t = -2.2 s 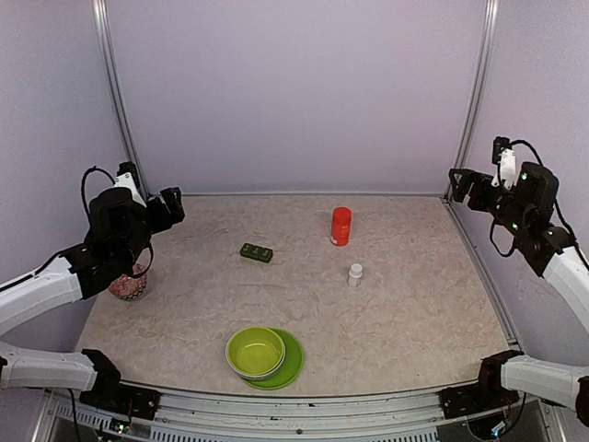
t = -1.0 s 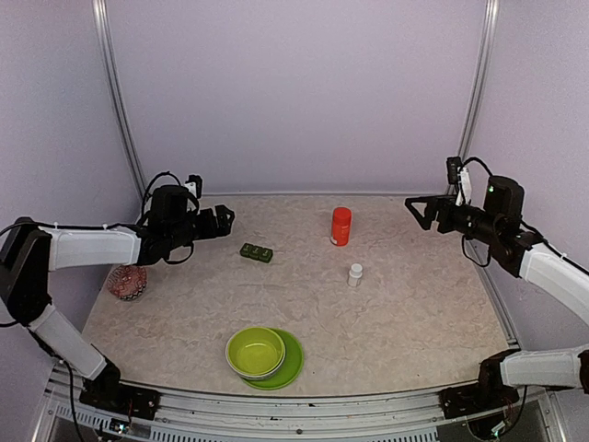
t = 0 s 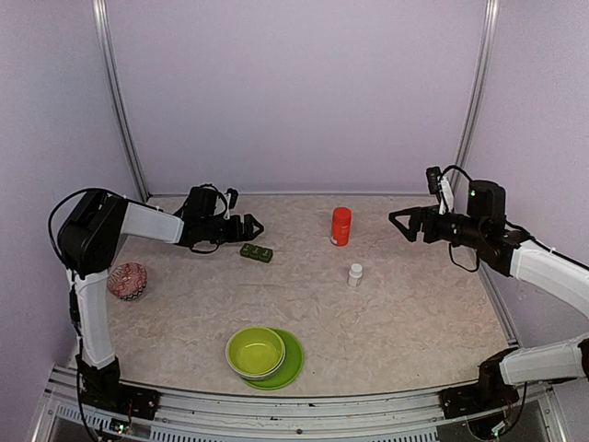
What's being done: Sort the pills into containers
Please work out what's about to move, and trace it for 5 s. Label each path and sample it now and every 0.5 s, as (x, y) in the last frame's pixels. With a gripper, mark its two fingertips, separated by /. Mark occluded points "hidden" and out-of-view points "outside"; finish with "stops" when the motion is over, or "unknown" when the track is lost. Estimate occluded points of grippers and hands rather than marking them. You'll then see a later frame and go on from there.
green pill organizer: (257, 252) (263, 255) (269, 258) (273, 259) (273, 259) (273, 259) (273, 259) (273, 259) (273, 259) (272, 261) (273, 264)
robot's left gripper: (238, 233)/(262, 229) (240, 247)/(263, 243) (254, 255)/(276, 252) (251, 259)/(273, 255) (242, 260)/(264, 253) (232, 266)/(254, 258) (230, 268)/(252, 259) (230, 270)/(251, 261) (230, 270)/(251, 261) (229, 271)/(251, 262) (233, 274)/(252, 264)
robot's right gripper: (390, 216)/(413, 212) (387, 220)/(410, 216) (385, 221)/(409, 217) (361, 231)/(383, 221) (310, 252)/(326, 227) (291, 260)/(300, 233) (284, 272)/(290, 247) (275, 274)/(280, 248) (272, 272)/(275, 251) (272, 269)/(274, 256) (280, 275)/(281, 261)

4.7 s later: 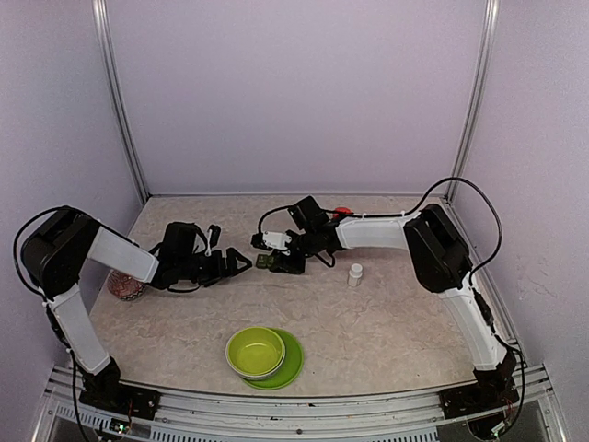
robot's left gripper: (229, 273)/(250, 264) (243, 271)/(260, 261) (259, 257)/(268, 250) (260, 255)/(266, 250) (262, 252)/(264, 249) (261, 248)/(263, 244) (258, 251)/(261, 248) stops
robot's right gripper: (272, 270)/(274, 258) (276, 274)/(278, 259) (272, 271)/(274, 255) (273, 267)/(276, 251) (273, 268)/(277, 246) (279, 276)/(285, 246) (274, 272)/(279, 242) (273, 264)/(279, 234) (272, 269)/(277, 240) (271, 268)/(276, 244) (272, 269)/(275, 246)

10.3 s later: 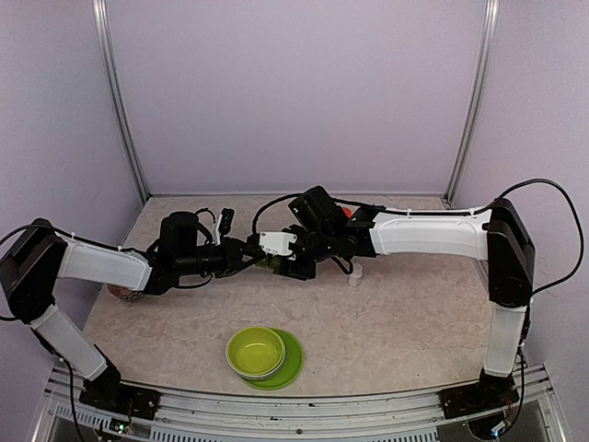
robot's right gripper: (277, 272)/(279, 249) (278, 273)/(280, 252) (277, 270)/(279, 253) (277, 274)/(279, 251) (275, 272)/(278, 249) (275, 268)/(277, 252) (277, 266)/(279, 249) (276, 276)/(280, 244) (291, 277)/(298, 243) (288, 272)/(294, 239) (284, 276)/(289, 249)

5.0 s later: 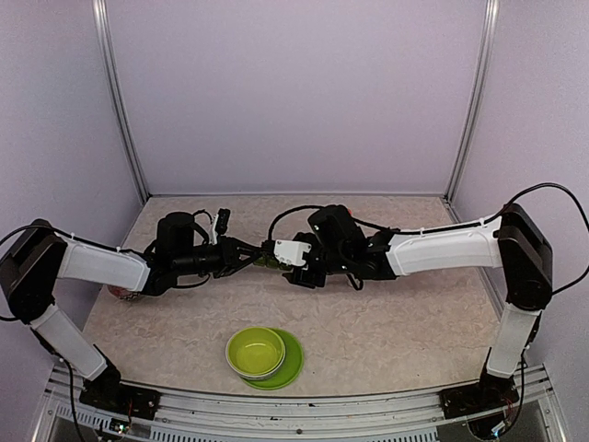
green pill organizer: (274, 261) (275, 261) (275, 261) (275, 262) (275, 263) (275, 264) (276, 266) (277, 267) (277, 269) stops
robot's left gripper: (257, 255)/(261, 252) (257, 255)/(260, 252) (257, 257)/(260, 254) (257, 257)/(260, 254) (256, 259)/(259, 256) (257, 260)/(261, 257) (259, 262)/(262, 259) (259, 263)/(262, 260) (260, 266)/(263, 264) stops
robot's right gripper: (284, 276)/(289, 249) (285, 271)/(287, 256) (285, 279)/(291, 247) (286, 268)/(294, 236) (289, 260)/(299, 227) (290, 252)/(302, 220) (291, 245)/(304, 214) (292, 251)/(304, 221) (293, 259)/(303, 228) (292, 266)/(299, 236) (294, 265)/(303, 234)

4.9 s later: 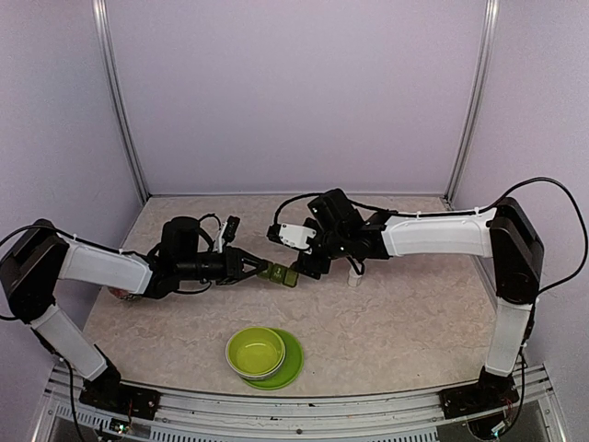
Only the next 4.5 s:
robot's left gripper: (262, 267)/(266, 265) (262, 265)/(265, 263) (260, 266)/(264, 264) (263, 270)/(266, 267) (264, 264)/(268, 262) (263, 263)/(269, 260) (257, 262)/(266, 257) (254, 279)/(266, 271) (256, 279)/(270, 269) (262, 272)/(276, 261)
robot's right gripper: (293, 268)/(301, 237) (298, 245)/(313, 212) (310, 227)/(334, 198) (329, 222)/(357, 199) (335, 217)/(365, 197) (334, 217)/(363, 197) (334, 213)/(363, 196) (332, 209)/(362, 194) (331, 217)/(359, 203) (333, 216)/(358, 205)

